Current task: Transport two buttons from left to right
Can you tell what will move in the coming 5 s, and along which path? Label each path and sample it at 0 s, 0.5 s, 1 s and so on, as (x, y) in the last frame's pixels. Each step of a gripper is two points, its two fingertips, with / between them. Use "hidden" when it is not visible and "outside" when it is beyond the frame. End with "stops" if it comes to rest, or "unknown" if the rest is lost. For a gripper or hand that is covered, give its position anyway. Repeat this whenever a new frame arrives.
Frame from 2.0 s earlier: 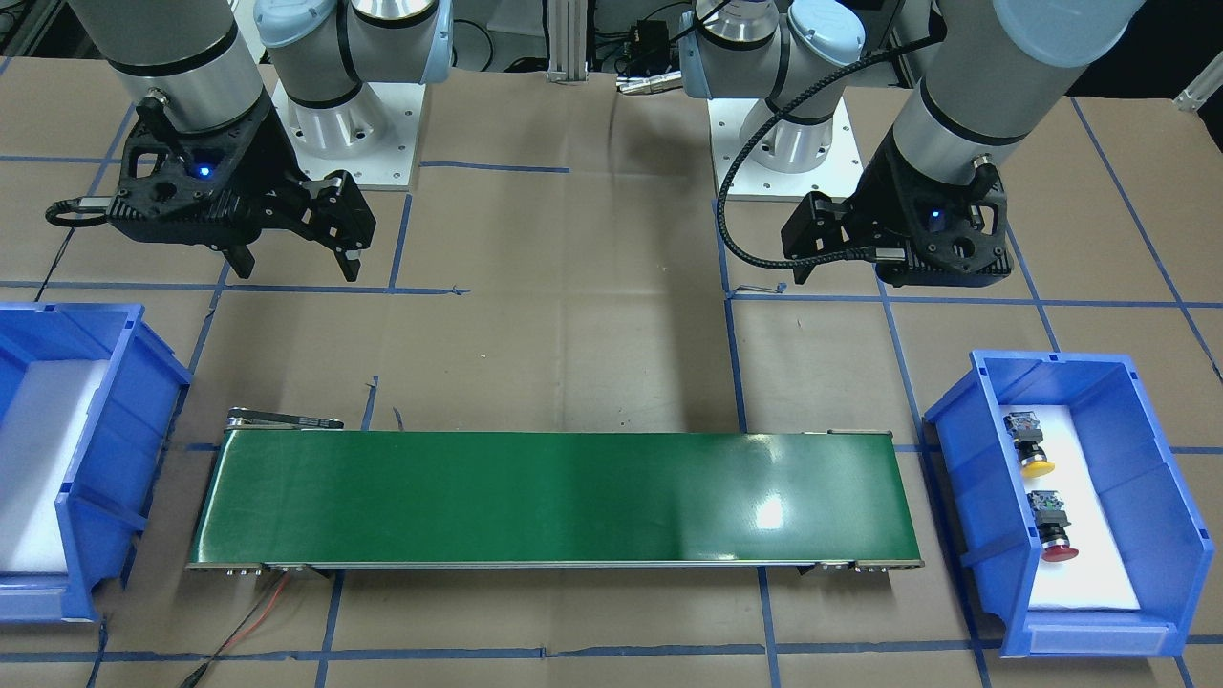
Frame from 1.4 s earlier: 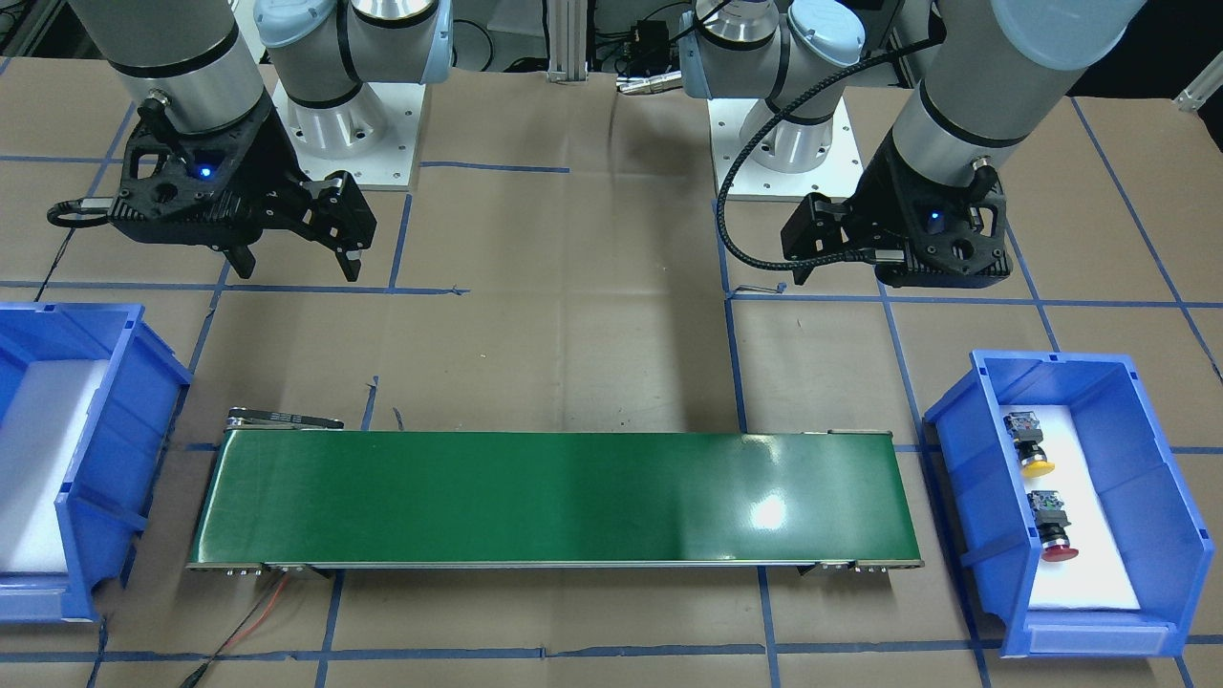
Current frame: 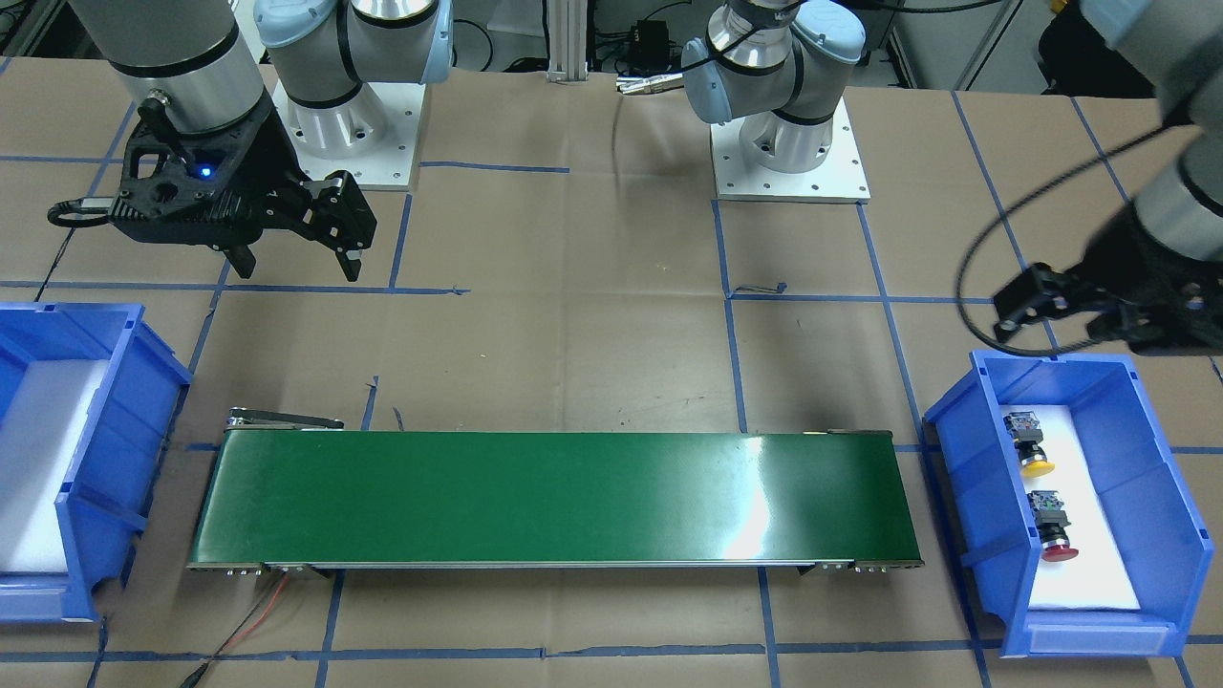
yellow push button: (1028, 443) (1028, 443) (1028, 443) (1028, 443) (1037, 437) (1046, 430) (1055, 423) (1113, 407) (1052, 422) (942, 450) (844, 477)
robot's left gripper: (1083, 335)/(998, 336) (1167, 379)/(1088, 379) (1132, 418)/(1060, 417) (1085, 438)/(1019, 437) (1064, 437)/(1000, 438) (1042, 440)/(1000, 441) (1048, 431)/(1019, 432) (1119, 400)/(1085, 400) (1098, 420)/(1059, 416) (938, 448)/(899, 443) (821, 489)/(785, 484)

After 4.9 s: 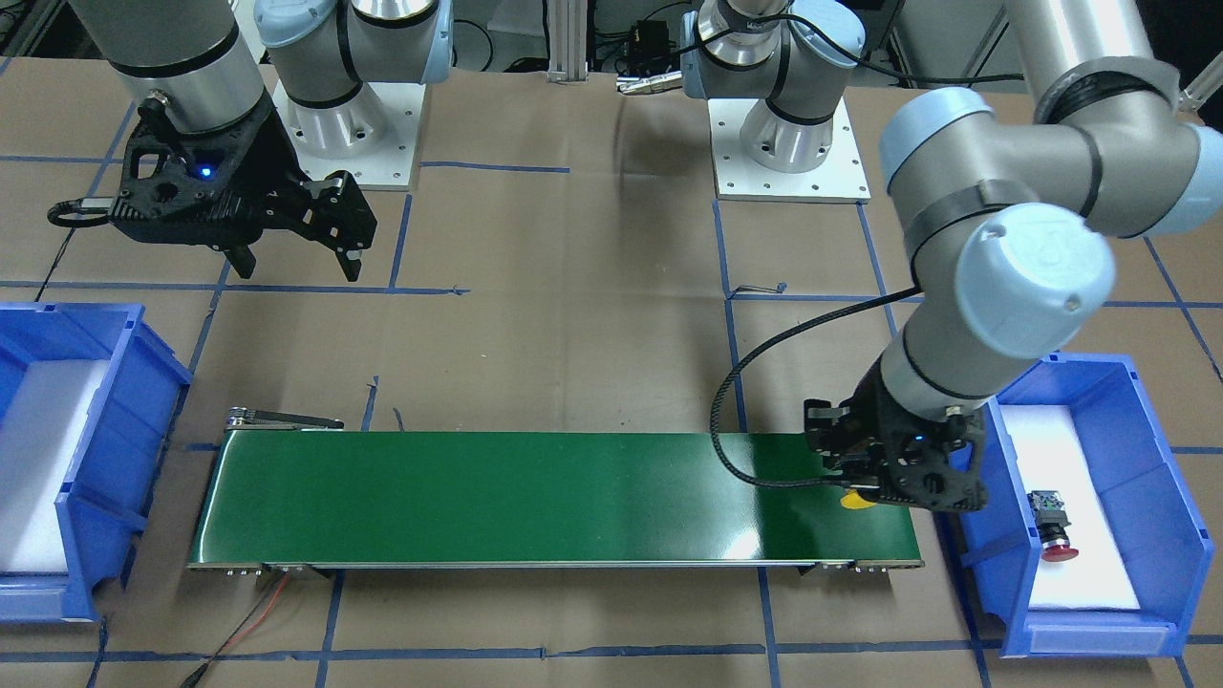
yellow push button: (854, 472) (804, 495) (778, 505) (764, 504) (744, 503) (726, 503) (709, 503) (693, 503) (674, 503) (655, 503) (638, 503)
robot's left gripper: (833, 479)/(797, 475) (803, 497)/(769, 492) (808, 497)/(764, 490) (859, 457)/(774, 445) (903, 414)/(810, 402) (1041, 444)/(945, 436) (1189, 482)/(1094, 477) (1186, 526)/(1099, 522) (1158, 546)/(1081, 541) (1107, 541)/(1035, 536) (1085, 532)/(1019, 528)

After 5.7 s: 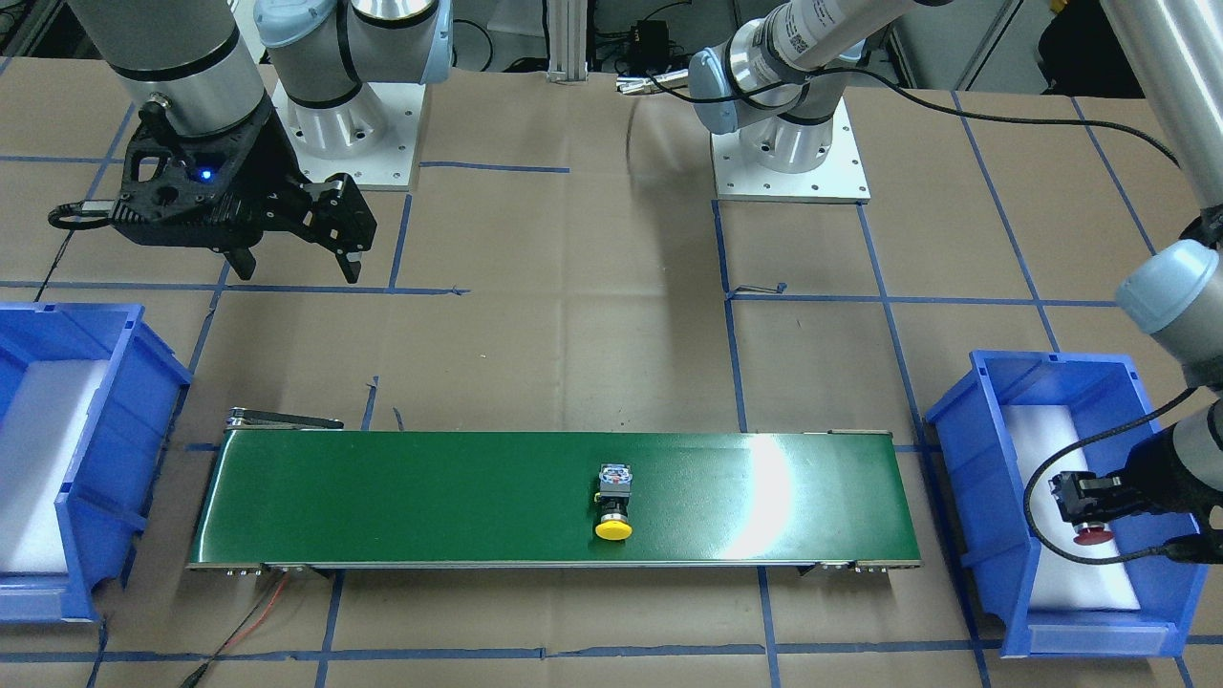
yellow push button: (613, 503) (596, 503) (577, 503) (559, 503) (541, 503) (521, 503) (502, 503) (484, 503) (468, 503) (449, 503) (424, 503)
red push button: (1083, 508) (1134, 444) (1088, 426) (976, 431) (890, 436) (857, 454) (838, 476) (825, 488) (817, 492) (805, 495) (781, 493)
robot's left gripper: (1094, 515)/(1063, 515) (1164, 432)/(1129, 432) (1125, 431)/(1086, 430) (990, 438)/(950, 434) (905, 438)/(866, 434) (875, 460)/(839, 457) (852, 490)/(819, 487) (848, 491)/(816, 489) (884, 492)/(812, 489) (921, 434)/(833, 430) (921, 344)/(831, 343)
robot's right gripper: (352, 276)/(256, 273) (352, 276)/(256, 273) (354, 322)/(258, 319) (361, 372)/(265, 372) (370, 406)/(277, 406) (376, 434)/(287, 434) (373, 441)/(284, 440) (377, 455)/(291, 451) (379, 481)/(294, 475) (385, 505)/(303, 498) (398, 505)/(317, 500)

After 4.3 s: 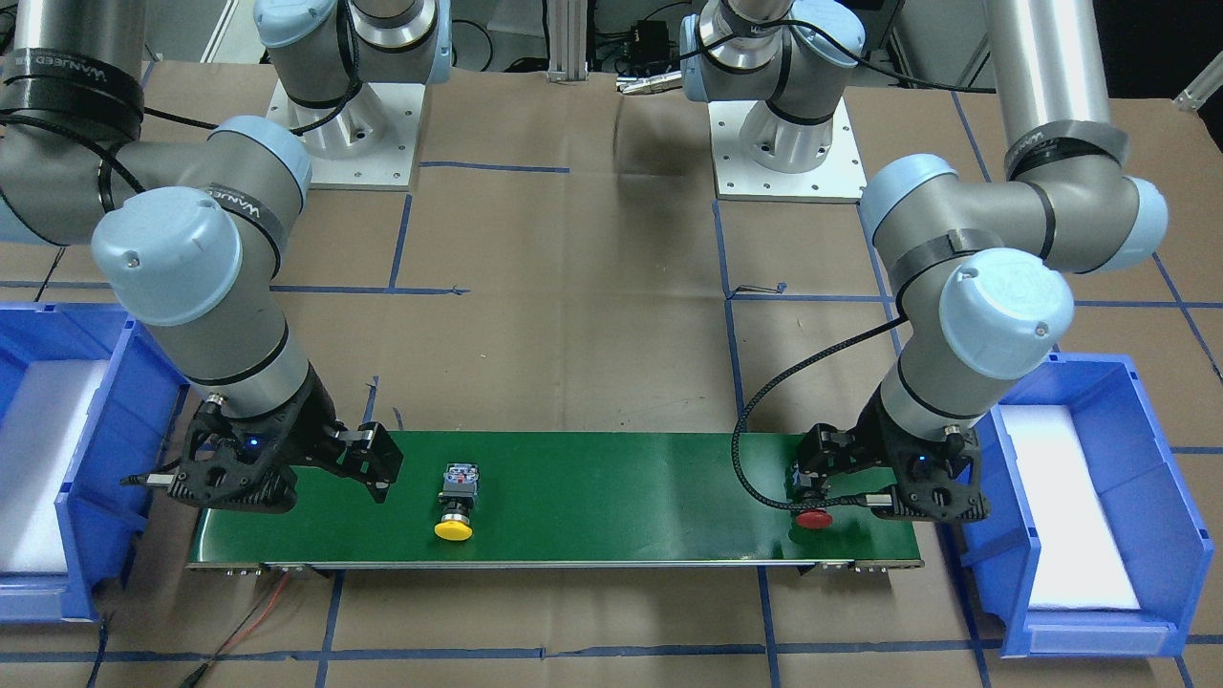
yellow push button: (457, 503) (432, 503) (408, 503) (388, 504) (360, 500) (329, 492) hidden hidden hidden (63, 401) (71, 403)
red push button: (812, 495) (788, 494) (766, 493) (746, 493) (730, 493) (716, 493) (695, 493) (673, 493) (654, 493) (635, 493) (615, 493)
robot's left gripper: (912, 462)/(827, 458) (923, 373)/(833, 371) (910, 302)/(822, 301) (880, 268)/(792, 267) stops
robot's right gripper: (383, 499)/(299, 493) (393, 507)/(312, 501) (403, 504)/(323, 499) (410, 510)/(333, 504) (403, 510)/(346, 507) (339, 497)/(303, 496) (147, 451)/(103, 450) outside (19, 424)/outside (80, 418)/(45, 420) (100, 409)/(68, 411)

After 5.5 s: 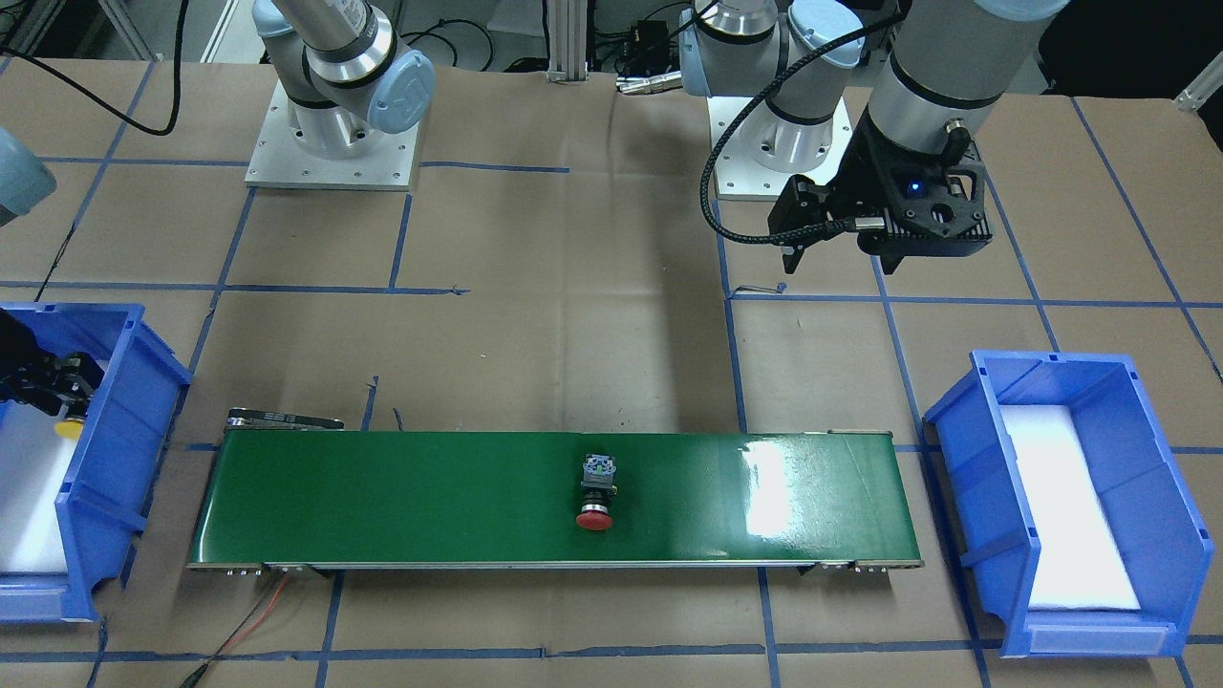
red push button: (596, 493) (576, 493) (555, 493) (535, 493) (515, 493) (495, 493) (474, 493) (454, 493) (434, 493) (414, 493) (385, 492)
robot's right gripper: (101, 409)/(63, 411) (91, 409)/(17, 412) (25, 397)/outside (23, 407)/outside (217, 433)/(123, 432) (387, 459)/(294, 461) (436, 466)/(349, 465) (411, 472)/(325, 467) (399, 473)/(315, 466) (407, 476)/(327, 468) (415, 496)/(338, 489)

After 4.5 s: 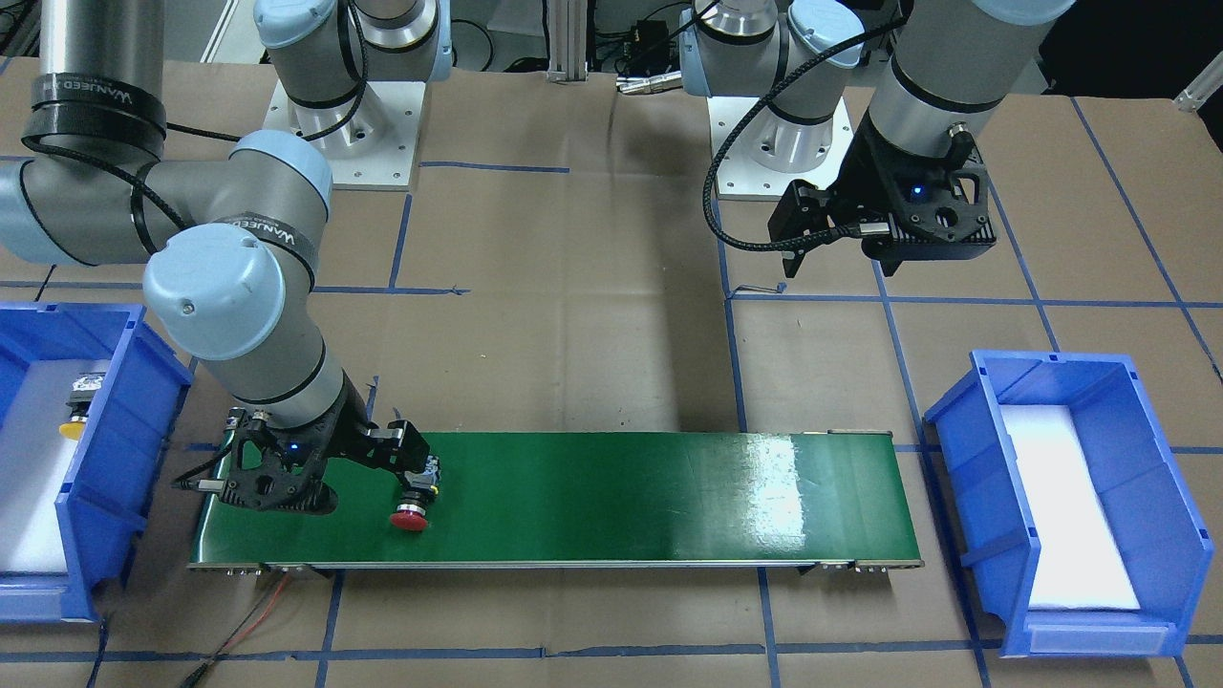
red push button: (415, 493) (386, 492) (357, 490) (268, 474) (168, 455) hidden hidden hidden (32, 487) stops
robot's right gripper: (407, 475)/(326, 467) (415, 496)/(337, 488) (411, 500)/(342, 493) (325, 486)/(289, 483) (108, 455)/(63, 454) outside (3, 476)/outside (52, 488)/(15, 491) (69, 493)/(6, 499) (35, 488)/outside (8, 436)/outside

